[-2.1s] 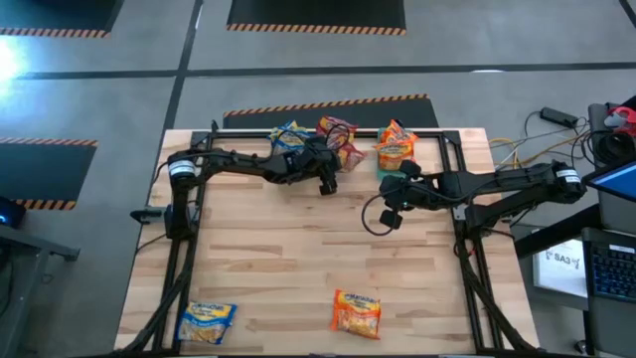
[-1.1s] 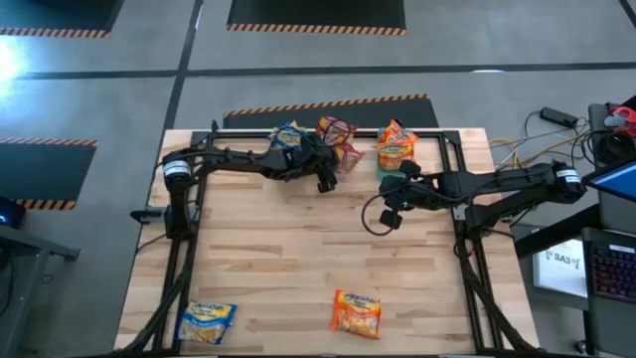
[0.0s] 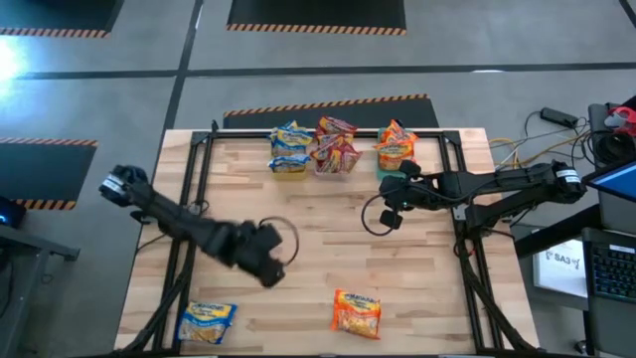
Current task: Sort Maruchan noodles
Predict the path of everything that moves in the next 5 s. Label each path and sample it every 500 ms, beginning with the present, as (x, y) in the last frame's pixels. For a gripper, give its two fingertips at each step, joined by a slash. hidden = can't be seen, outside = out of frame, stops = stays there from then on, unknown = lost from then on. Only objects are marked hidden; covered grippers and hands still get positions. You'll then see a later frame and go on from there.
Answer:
blue noodle packet: (207, 322) (207, 322) (207, 322) (207, 321) (215, 314) (249, 281) (283, 248) (296, 232) (296, 228) stops
robot's left gripper: (272, 244)/(282, 261) (235, 298)/(249, 313) (212, 326)/(230, 336) (206, 323)/(225, 332) (217, 313)/(235, 323) (260, 267)/(274, 281) (296, 221)/(307, 237) (279, 213)/(293, 227) (265, 223)/(285, 229) (272, 224)/(290, 229) (274, 224)/(291, 229)

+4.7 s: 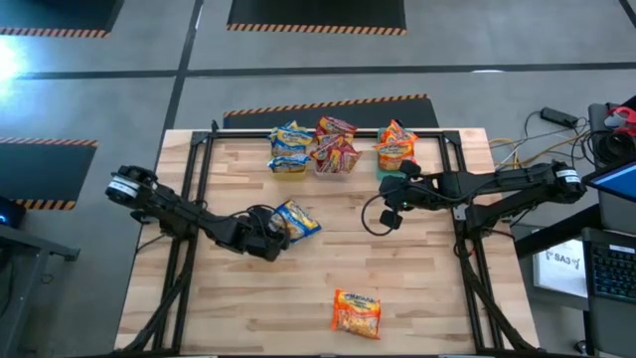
blue noodle packet: (295, 222) (296, 224) (299, 225) (305, 224) (306, 224) (304, 223) (304, 222) (305, 222) (305, 222) (305, 216) (304, 210)
robot's left gripper: (270, 223)/(288, 229) (275, 225)/(293, 230) (280, 234)/(297, 239) (294, 238)/(309, 244) (292, 242)/(307, 249) (271, 231)/(287, 240) (274, 218)/(289, 224) (284, 214)/(297, 220) (300, 219)/(312, 226) (303, 221)/(312, 227) (305, 213)/(309, 217)
robot's right gripper: (380, 194)/(382, 190) (380, 194)/(382, 190) (365, 189)/(367, 186) (356, 196)/(359, 193) (362, 214)/(364, 211) (353, 226)/(355, 223) (335, 229)/(337, 227) (326, 230)/(327, 227) (322, 231)/(323, 228) (321, 230)/(322, 227) (333, 226)/(334, 222)

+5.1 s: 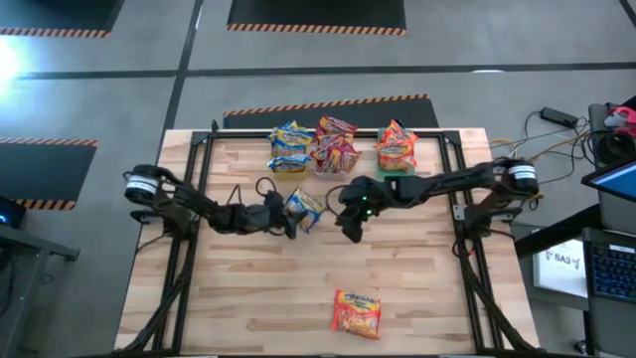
blue noodle packet: (304, 209) (290, 181) (283, 166) (284, 155) (288, 154) (289, 155) (287, 158) stops
robot's left gripper: (303, 209)/(308, 213) (288, 181)/(292, 188) (275, 168)/(278, 176) (279, 163)/(282, 171) (286, 158)/(287, 166) (290, 154)/(291, 161) (287, 161)/(288, 169) (289, 163)/(290, 170) (285, 163)/(287, 171) (284, 162)/(288, 172) (277, 157)/(283, 172)
robot's right gripper: (335, 223)/(336, 220) (352, 214)/(353, 211) (353, 216)/(354, 213) (353, 217)/(355, 214) (353, 217)/(355, 214) (354, 217)/(355, 214) (354, 217)/(355, 214) (353, 217)/(355, 214) (353, 217)/(355, 214) (355, 218)/(356, 214) (362, 220)/(363, 217)

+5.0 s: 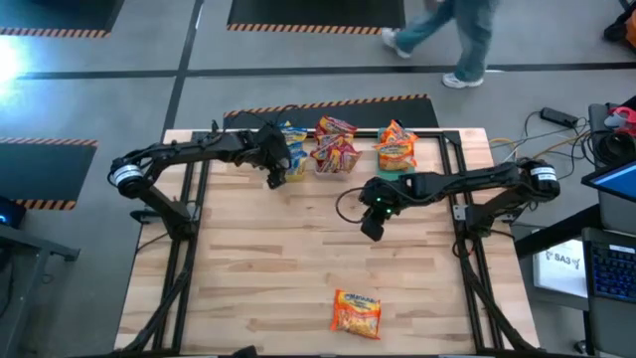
orange noodle packet: (356, 314) (356, 314) (356, 314) (356, 314) (356, 314) (356, 310) (362, 269) (367, 235) stops
robot's left gripper: (277, 157)/(283, 172) (272, 140)/(282, 154) (305, 208)/(310, 226) (323, 267)/(327, 286) (329, 292)/(333, 311) (335, 294)/(339, 312) (341, 259)/(345, 277) (345, 216)/(351, 232) (346, 204)/(352, 219) (345, 213)/(351, 228) (351, 221)/(356, 237)
robot's right gripper: (362, 220)/(363, 217) (369, 220)/(370, 217) (377, 256)/(378, 252) (379, 293)/(383, 287) (376, 320)/(380, 313) (369, 321)/(373, 314) (367, 280)/(372, 272) (375, 231)/(381, 224) (389, 236)/(394, 230) (384, 231)/(388, 227) (385, 224)/(389, 221)

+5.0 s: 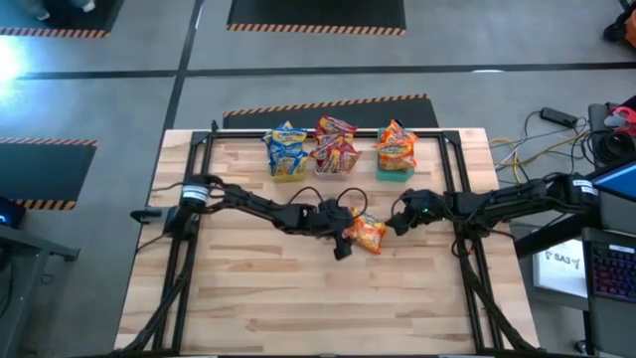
orange noodle packet: (366, 232) (366, 232) (363, 234) (364, 233) (366, 233) (366, 232) (367, 228) (368, 227) (369, 227) (370, 219) (372, 211)
robot's right gripper: (385, 224)/(389, 221) (378, 226)/(381, 223) (372, 231)/(374, 228) (374, 232)/(377, 230) (377, 230)/(384, 227) (376, 228)/(382, 226) (371, 227)/(377, 225) (373, 228)/(378, 225) (374, 227)/(377, 226) (375, 226)/(375, 226) (375, 217)/(376, 216)

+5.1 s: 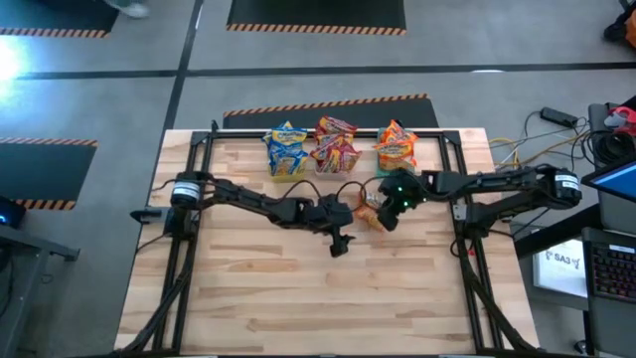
orange noodle packet: (373, 210) (392, 162) stops
robot's left gripper: (350, 219)/(354, 236) (344, 219)/(349, 235) (343, 219)/(349, 235) (344, 219)/(349, 235) (344, 219)/(350, 235) (344, 219)/(350, 235) (344, 219)/(349, 235) (345, 215)/(351, 230) (314, 193)/(322, 209) (278, 187)/(285, 201) (266, 188)/(272, 201)
robot's right gripper: (376, 212)/(376, 212) (390, 174)/(391, 173) (405, 167)/(405, 166) (401, 166)/(401, 165) (401, 169)/(401, 168) (401, 168)/(401, 168) (402, 168)/(402, 166) (404, 168)/(404, 161) (400, 175)/(402, 169) (386, 189)/(388, 184) (389, 202)/(391, 197)

